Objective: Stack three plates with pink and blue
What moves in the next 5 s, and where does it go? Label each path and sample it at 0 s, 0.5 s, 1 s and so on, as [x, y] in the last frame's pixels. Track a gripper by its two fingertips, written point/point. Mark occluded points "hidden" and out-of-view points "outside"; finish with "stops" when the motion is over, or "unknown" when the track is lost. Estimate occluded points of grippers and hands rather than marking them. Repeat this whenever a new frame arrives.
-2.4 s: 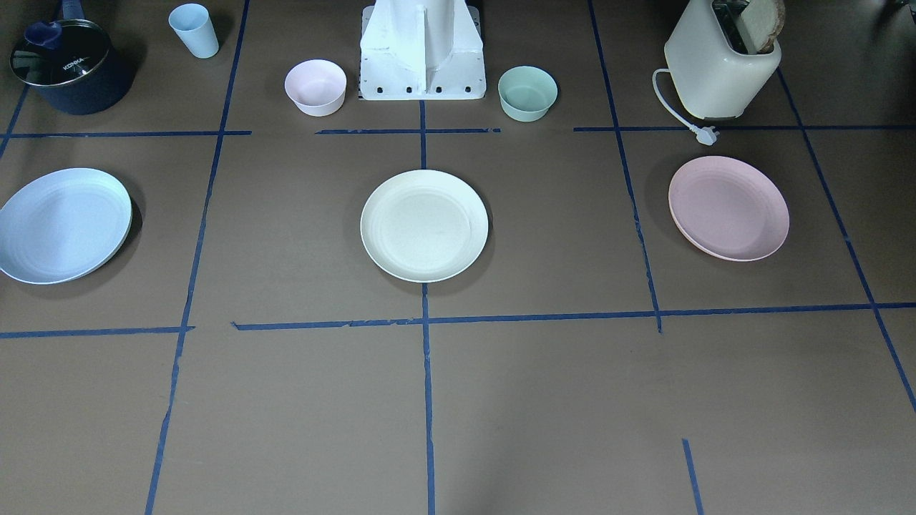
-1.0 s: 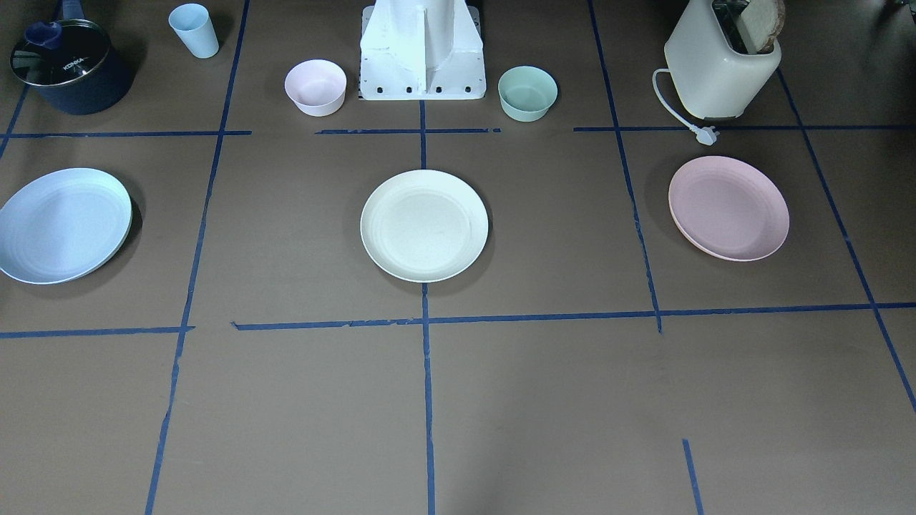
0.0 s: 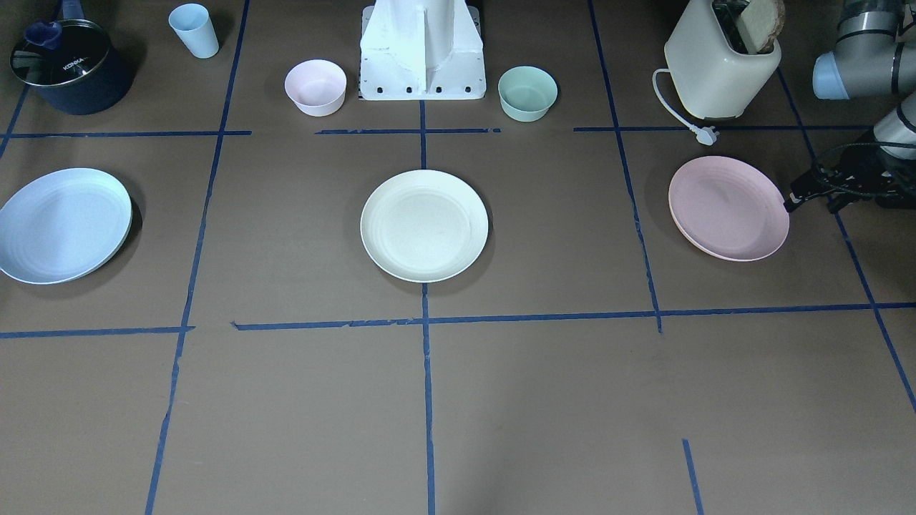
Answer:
pink plate: [728, 209] [728, 209] [727, 209] [726, 209] [709, 212] [627, 218] [545, 223] [467, 227] [440, 218] [426, 222] [424, 223]
robot's left gripper: [826, 211]/[785, 209] [801, 210]/[764, 209] [792, 209]/[755, 208] [775, 212]/[760, 212] [761, 210]/[758, 210] [703, 217]/[701, 217] [595, 227]/[593, 227] [523, 215]/[521, 215] [485, 201]/[483, 201] [510, 202]/[476, 203] [607, 194]/[558, 185]

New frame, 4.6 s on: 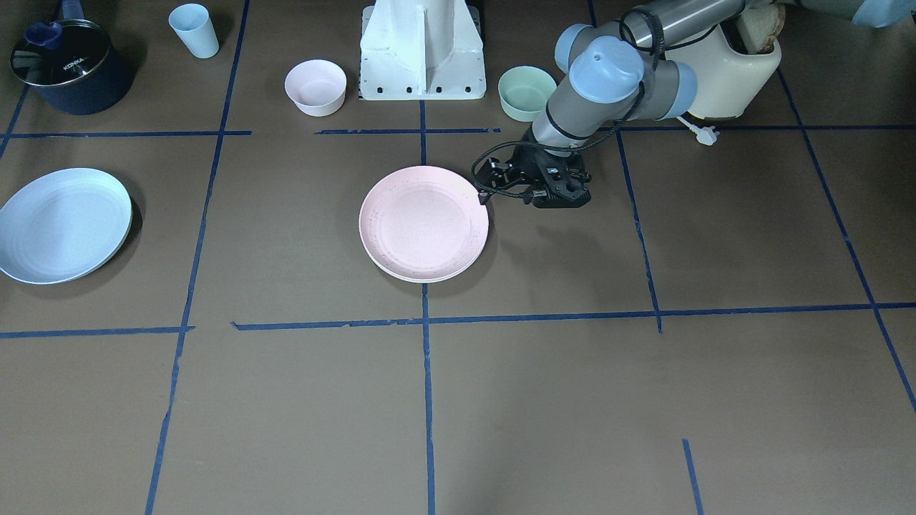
light blue plate: [63, 226] [63, 226] [63, 226] [63, 226] [63, 226] [63, 226] [63, 226] [63, 226] [63, 226] [63, 226] [97, 232]
robot's left gripper: [520, 202]/[481, 203] [629, 189]/[578, 180] [807, 164]/[754, 149] outside/[888, 119] outside/[901, 104] stops
robot's right gripper: outside outside outside outside outside outside outside outside [5, 226]/outside [3, 231]/outside [1, 232]/outside

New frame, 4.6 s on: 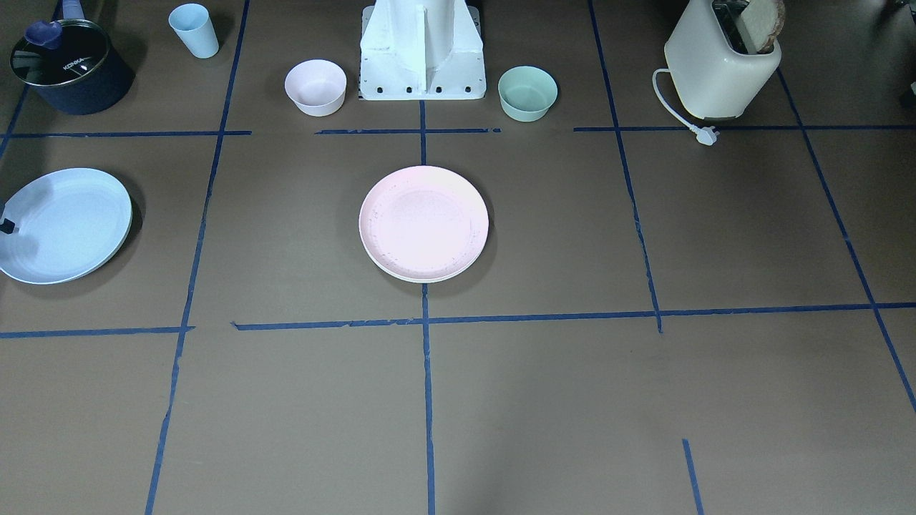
light blue plate: [63, 226] [102, 233] [141, 239] [194, 244] [291, 242] [388, 240] [416, 232] [420, 224] stops
robot's right gripper: [2, 231]/outside [3, 231]/outside [26, 234]/[24, 235] [142, 253]/[140, 254] [283, 251]/[281, 251] [350, 233]/[347, 233] [360, 225]/[358, 225] [364, 217]/[362, 218] [362, 211]/[360, 211] [370, 200]/[339, 205] [307, 229]/[258, 238]

